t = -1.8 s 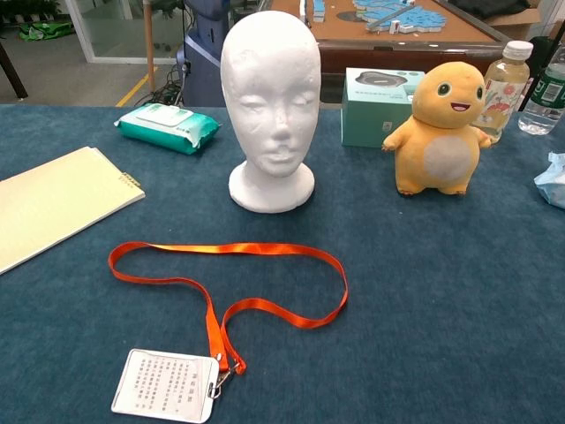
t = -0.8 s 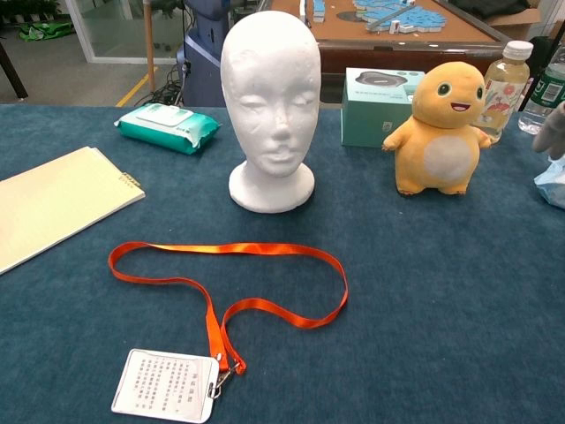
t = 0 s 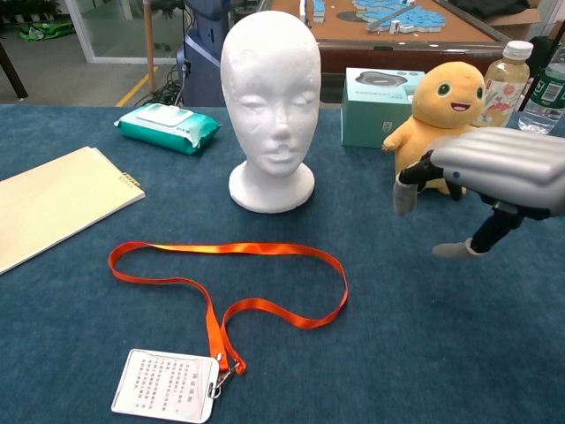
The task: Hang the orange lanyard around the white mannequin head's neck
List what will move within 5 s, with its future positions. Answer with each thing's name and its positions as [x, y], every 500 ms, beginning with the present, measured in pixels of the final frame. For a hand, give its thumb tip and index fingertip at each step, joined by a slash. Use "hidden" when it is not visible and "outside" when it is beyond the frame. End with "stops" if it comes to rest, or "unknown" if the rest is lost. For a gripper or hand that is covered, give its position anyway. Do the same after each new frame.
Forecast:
left robot hand: outside outside outside outside outside outside outside outside outside [0, 185]/[11, 160] [36, 213]/[56, 192]
right robot hand: [435, 251]/[402, 213] [386, 273]/[353, 238] [360, 281]/[335, 254] [347, 283]/[327, 262] [353, 284]/[333, 264] [355, 289]/[337, 273] [350, 286]/[337, 275] [347, 284]/[341, 277] [342, 273]/[340, 267] [344, 253]/[344, 246] [350, 250]/[349, 243]

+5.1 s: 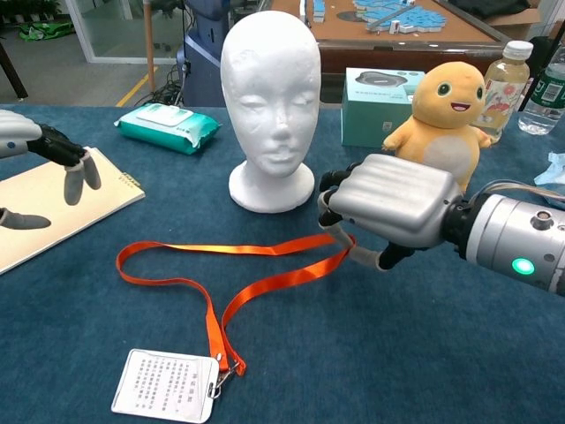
left robot hand: [49, 223]/[72, 202] [87, 242]/[117, 222] [102, 254]/[128, 235] [105, 256]/[129, 237] [108, 262]/[128, 244] [114, 268]/[133, 252] [117, 272]/[134, 256] [118, 275]/[129, 261] [119, 275]/[125, 262] [118, 266]/[119, 258] [109, 251]/[107, 244]

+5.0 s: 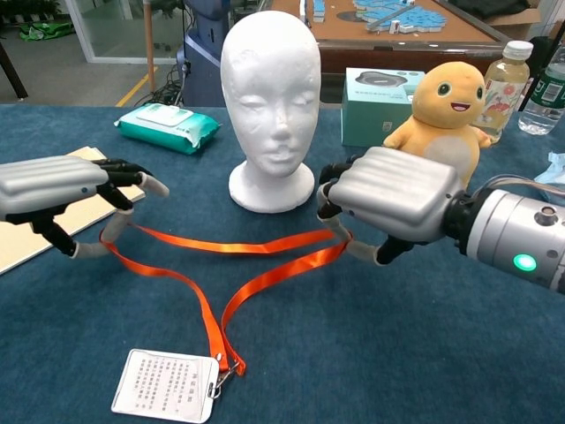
orange lanyard with badge: [213, 310] [192, 281] [208, 203] [225, 150] [242, 117] [254, 106] [262, 105] [269, 107] stops
left robot hand: [108, 249]/[106, 242] [80, 179]/[78, 169] [92, 79]/[88, 67] [113, 16]/[110, 7] [140, 1]/[139, 0] [128, 0]/[127, 0] [125, 7]/[124, 0] [131, 19]/[129, 11] [138, 18]/[136, 9] [143, 15]/[142, 7] [149, 25]/[149, 16]
right robot hand: [347, 246]/[347, 238] [333, 178]/[332, 169] [346, 90]/[344, 79] [362, 10]/[356, 9] [333, 0]/[328, 0] [372, 0]/[368, 0] [399, 0]/[394, 0] [416, 2]/[412, 0] [416, 3]/[412, 0] [410, 1]/[405, 0] [403, 8]/[399, 3]

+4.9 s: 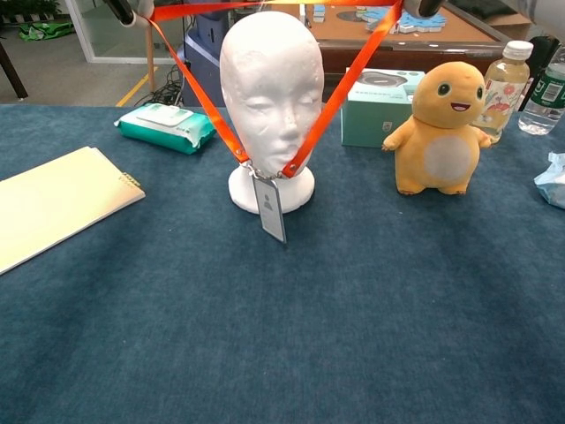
orange lanyard with badge: [272, 108] [270, 113] [265, 121] [257, 131] [245, 154] [233, 185] stops
left robot hand: [148, 21]/[148, 13] [150, 34]/[150, 25] [153, 45]/[154, 36] [156, 51]/[160, 42] [149, 61]/[164, 30] [130, 67]/[153, 7] [79, 50]/[99, 0] outside outside outside outside
right robot hand: [404, 4]/[400, 0] [399, 18]/[397, 10] [387, 30]/[387, 21] [370, 38]/[369, 28] [362, 54]/[356, 19] [369, 69]/[356, 1] [407, 47]/[395, 0] outside outside outside outside

